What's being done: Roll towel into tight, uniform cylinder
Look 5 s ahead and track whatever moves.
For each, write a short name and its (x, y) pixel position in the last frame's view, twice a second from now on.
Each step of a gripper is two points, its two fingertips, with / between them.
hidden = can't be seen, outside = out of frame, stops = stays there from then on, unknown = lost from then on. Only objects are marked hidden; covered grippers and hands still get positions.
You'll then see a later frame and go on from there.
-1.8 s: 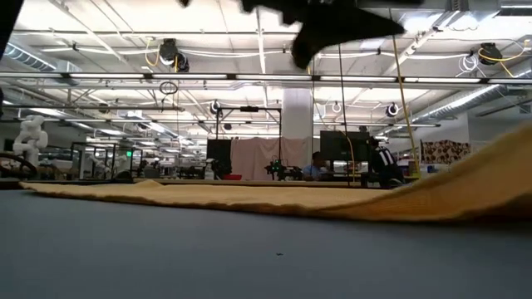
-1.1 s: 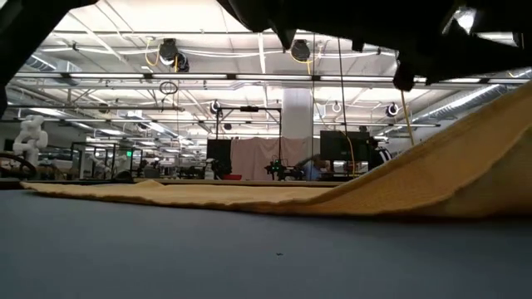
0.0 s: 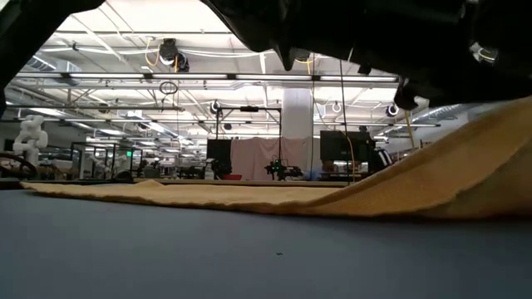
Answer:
yellow waffle towel: (399, 178) (401, 179) (399, 178) (402, 164) (401, 152) (398, 146) (396, 148) (394, 152) (393, 155) (386, 161) (385, 162)
robot's left gripper: outside outside outside (485, 69)/(486, 68) (424, 54)/(424, 54) (411, 52)/(411, 52) (409, 59)/(409, 59) (409, 68)/(409, 68) (408, 75)/(408, 75) (400, 87)/(400, 87) (402, 85)/(402, 85)
robot's right gripper: outside outside outside outside outside (529, 53)/(480, 99) (476, 50)/(448, 83) (465, 42)/(451, 63) (499, 43)/(487, 57) (493, 28)/(480, 44) (467, 59)/(461, 68)

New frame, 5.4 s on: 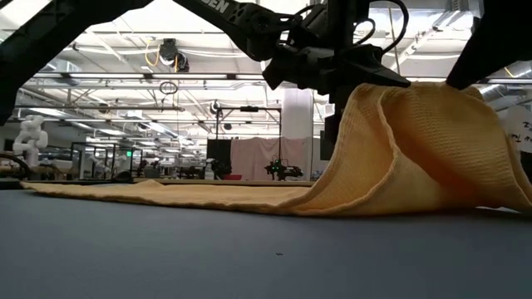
yellow waffle towel: (385, 164) (387, 162) (397, 159) (401, 164) (399, 167) (399, 168) (397, 169) (395, 173) (396, 168) (406, 156) (415, 146)
robot's left gripper: (402, 85)/(402, 85) (403, 84)/(403, 84) (409, 81)/(409, 79) (441, 77)/(443, 66) (456, 73)/(456, 72) (454, 89)/(454, 89) (464, 89)/(464, 89) (447, 119)/(447, 119) (418, 120)/(418, 120) (420, 65)/(420, 65) (481, 33)/(481, 33)
robot's right gripper: (454, 85)/(453, 91) (448, 81)/(449, 89) (469, 89)/(469, 89) (491, 90)/(491, 90) (507, 72)/(507, 72) (522, 60)/(522, 60) (521, 59)/(521, 59) outside outside outside (530, 15)/(530, 16)

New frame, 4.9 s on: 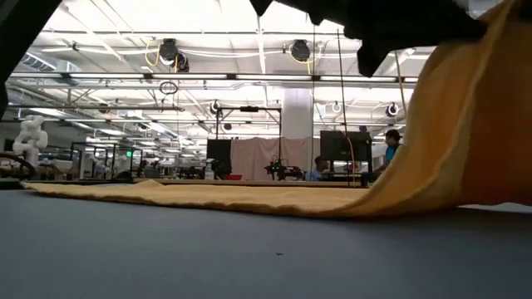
yellow waffle towel: (416, 145) (414, 151) (411, 156) (405, 163) (399, 169) (384, 180) (374, 188) stops
robot's left gripper: (474, 35)/(474, 35) (477, 49)/(477, 49) (472, 54)/(472, 54) (465, 64)/(465, 64) (473, 77)/(475, 75) (451, 74)/(455, 62) (412, 30)/(409, 19) outside outside (496, 69)/(503, 75) outside
robot's right gripper: (530, 14)/(530, 15) (530, 16)/(530, 17) (516, 11)/(508, 26) outside outside outside outside outside outside outside outside

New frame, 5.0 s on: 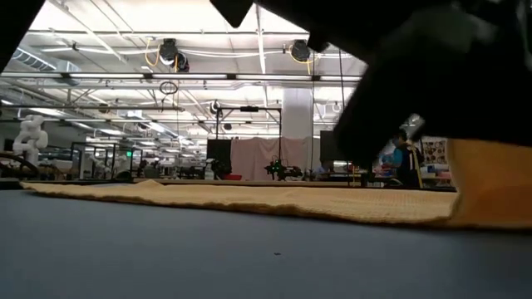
yellow waffle towel: (374, 188) (379, 188) (393, 168) (416, 145) (411, 159) (410, 161) (408, 162) (411, 158) (407, 163) (366, 201) (391, 196)
robot's left gripper: outside outside (506, 50)/(507, 50) (452, 49)/(452, 49) (454, 88)/(455, 88) (459, 78)/(460, 78) (438, 93)/(439, 93) (451, 80)/(452, 79) (371, 85)/(377, 80) (187, 124)/(187, 134) (175, 196)/(175, 196)

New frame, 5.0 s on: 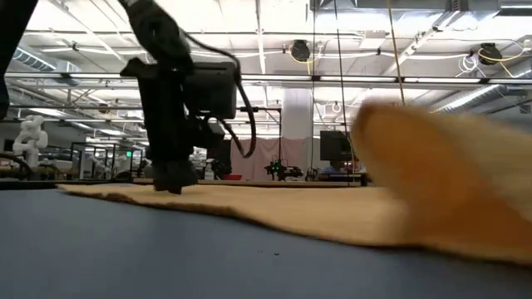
yellow waffle towel: (391, 196) (397, 224) (397, 224) (397, 224) (397, 224) (397, 224) (403, 211) (412, 192) (414, 187) (415, 182) (409, 193)
robot's left gripper: (175, 196)/(175, 196) (205, 188)/(205, 189) (250, 125)/(250, 124) (296, 2)/outside (404, 104)/(391, 105) (392, 221)/(360, 253) (402, 236)/(401, 237) (439, 111)/(439, 111) (434, 117)/(434, 117) (454, 88)/(454, 88) (434, 112)/(434, 112)

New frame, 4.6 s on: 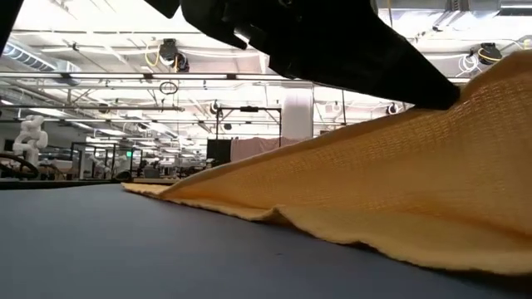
yellow waffle towel: (416, 181) (407, 195) (399, 210) (391, 224) (391, 224) (397, 227) stops
robot's left gripper: (451, 92)/(451, 92) (426, 122)/(426, 122) (443, 143)/(443, 142) (485, 134)/(496, 131) outside outside outside outside outside outside outside

